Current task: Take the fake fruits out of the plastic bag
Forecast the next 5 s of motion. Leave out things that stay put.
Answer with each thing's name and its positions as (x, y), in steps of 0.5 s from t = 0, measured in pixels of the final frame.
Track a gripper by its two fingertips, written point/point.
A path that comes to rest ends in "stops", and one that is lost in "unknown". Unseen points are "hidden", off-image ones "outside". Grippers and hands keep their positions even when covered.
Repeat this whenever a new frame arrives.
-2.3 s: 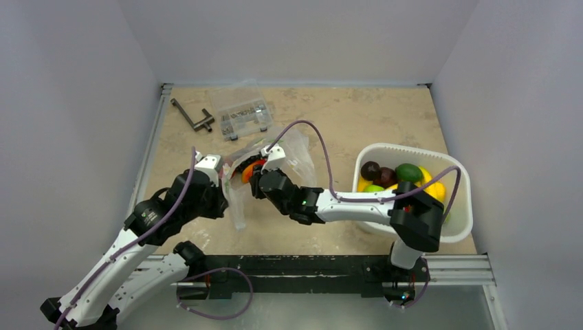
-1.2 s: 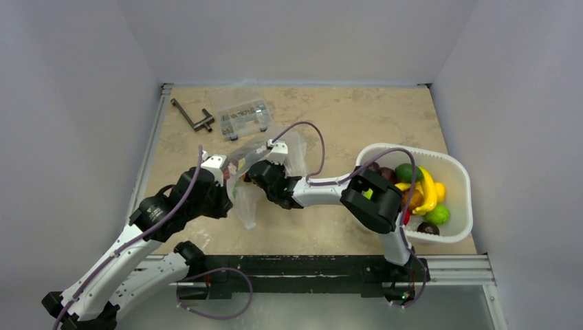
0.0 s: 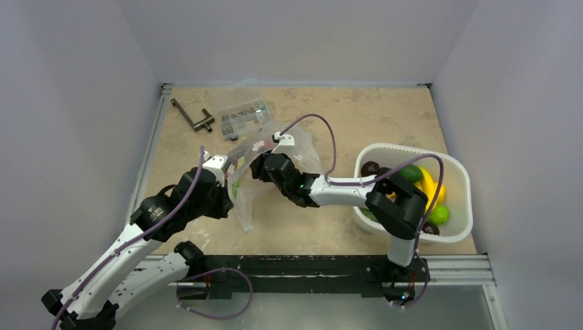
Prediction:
red-orange fake mango: hidden hidden (251, 181) (267, 181) (323, 127) hidden hidden hidden (391, 189) (392, 187) (393, 184)
red fake pomegranate: (264, 149) (250, 156) (233, 165) (229, 165) stops
robot's right gripper: (253, 164)/(264, 164) (248, 176)/(258, 173) (249, 194)/(258, 191) (267, 196)/(276, 192) (314, 141)/(326, 140) (380, 166)/(390, 172) (389, 180)/(398, 188) (386, 175)/(401, 190) (367, 159)/(388, 169) (276, 193)/(294, 184) (246, 182)/(259, 177)

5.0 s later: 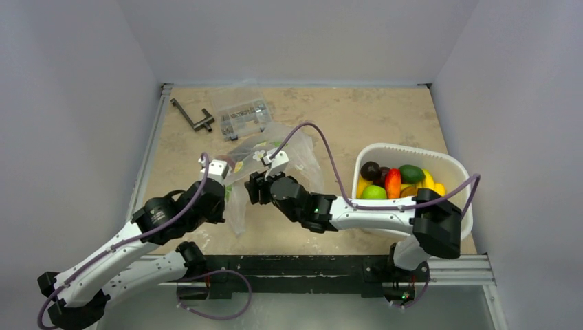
translucent printed plastic bag: (269, 168) (273, 170) (265, 176) (253, 179) (247, 180) (246, 182) (245, 183) (247, 182) (252, 184) (254, 188) (262, 194)
red fake pomegranate: (226, 165) hidden hidden hidden (220, 202) (218, 207) (217, 211) hidden (238, 197) (249, 188) (264, 183)
dark fake grape bunch: (244, 155) hidden hidden hidden hidden hidden hidden hidden hidden (231, 190) hidden
robot's left gripper: (224, 207)/(224, 207) (240, 201)/(240, 201) (249, 206)/(249, 206) (269, 205)/(269, 205) (267, 205)/(267, 205) (260, 208)/(260, 208) (255, 211)/(255, 211) (234, 214)/(234, 214) (226, 214)/(226, 214) (219, 214)/(219, 214) (217, 213)/(217, 213)
robot's right gripper: (246, 183)/(258, 177) (247, 172)/(259, 169) (230, 192)/(247, 184) (218, 191)/(235, 183) (214, 196)/(230, 187) (210, 207)/(225, 197) (208, 209)/(218, 202) (220, 198)/(229, 193) (236, 193)/(247, 189) (245, 181)/(257, 176) (268, 177)/(279, 172)

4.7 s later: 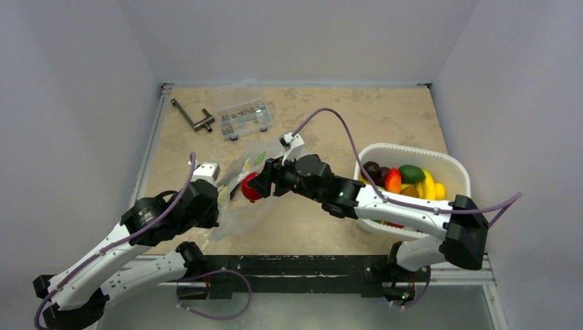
translucent printed plastic bag: (255, 191) (267, 196) (268, 189) (253, 178) (232, 180) (216, 189) (220, 191) (223, 194) (229, 201) (234, 204) (237, 207)
red fake pomegranate: (253, 187) (271, 180) (259, 189) (233, 214) (225, 228) (239, 232) (277, 194) (316, 157) hidden hidden hidden
dark fake grape bunch: (233, 189) hidden hidden hidden hidden hidden hidden (217, 194) (221, 195) (223, 196) (225, 197)
robot's left gripper: (218, 214)/(218, 214) (218, 212)/(218, 212) (225, 205)/(225, 205) (207, 171)/(207, 171) (194, 149)/(194, 149) (163, 170)/(163, 170) (152, 164)/(152, 164) (172, 177)/(172, 177) (199, 202)/(199, 202) (208, 214)/(208, 214) (203, 209)/(203, 209)
robot's right gripper: (250, 181)/(261, 176) (281, 167)/(292, 163) (248, 184)/(259, 181) (232, 203)/(240, 200) (224, 207)/(226, 203) (235, 234)/(240, 230) (269, 221)/(276, 213) (300, 158)/(313, 154) (379, 156)/(393, 162) (375, 161)/(400, 172) (297, 154)/(325, 150)

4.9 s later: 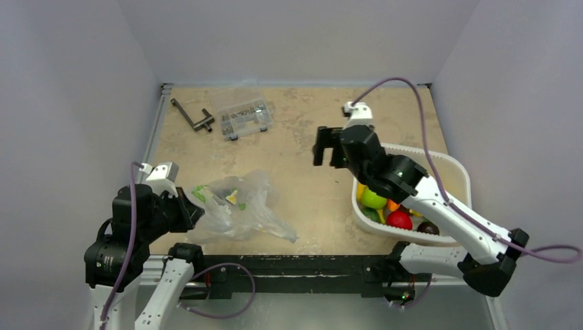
translucent printed plastic bag: (237, 207) (236, 205) (238, 203) (243, 198) (248, 187) (246, 188) (241, 190) (240, 192) (240, 194) (245, 190) (249, 187)
robot's left gripper: (203, 211)/(203, 211) (200, 199)/(200, 199) (204, 201)/(204, 201) (215, 207)/(215, 207) (209, 212)/(209, 212) (205, 220)/(225, 219) (187, 182)/(202, 178) (206, 180)/(209, 180) (223, 193)/(223, 193) (230, 188)/(236, 186) (201, 186)/(226, 179)
robot's right gripper: (314, 148)/(343, 146) (227, 221)/(231, 215) (237, 212)/(238, 211) (232, 210)/(234, 209) (237, 165)/(244, 163) (236, 195)/(249, 190) (229, 199)/(245, 194) (229, 200)/(238, 197) (224, 203)/(239, 198) (228, 199)/(229, 199) (250, 178)/(250, 178)

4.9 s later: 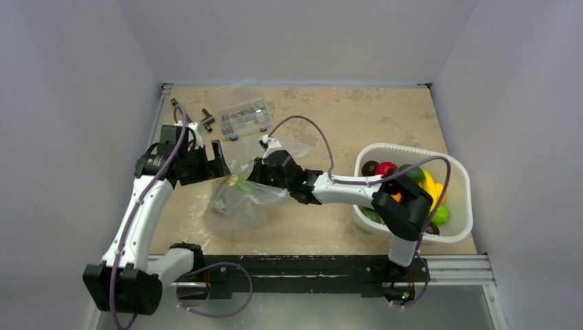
translucent printed plastic bag: (249, 187) (249, 188) (253, 188) (255, 187) (265, 182) (267, 179) (256, 175) stops
dark fake grape bunch: (225, 196) (224, 192) (232, 193) (242, 189) (253, 180) (263, 174) (260, 177) (302, 155) (358, 156) (388, 188) (390, 190)
robot's left gripper: (204, 180)/(229, 174) (198, 203)/(210, 196) (212, 207)/(217, 205) (223, 205)/(228, 202) (204, 202)/(226, 190) (227, 217)/(244, 209) (218, 203)/(218, 203) (201, 199)/(206, 196) (178, 198)/(204, 182) (191, 196)/(216, 186) (197, 192)/(220, 185)
robot's right gripper: (245, 184)/(245, 184) (245, 193)/(245, 193) (236, 205)/(243, 203) (234, 203)/(241, 201) (253, 184)/(253, 184) (260, 180)/(260, 180) (264, 168)/(264, 168) (301, 135)/(301, 135) (382, 146)/(382, 146) (395, 177)/(395, 177) (389, 169)/(404, 176)

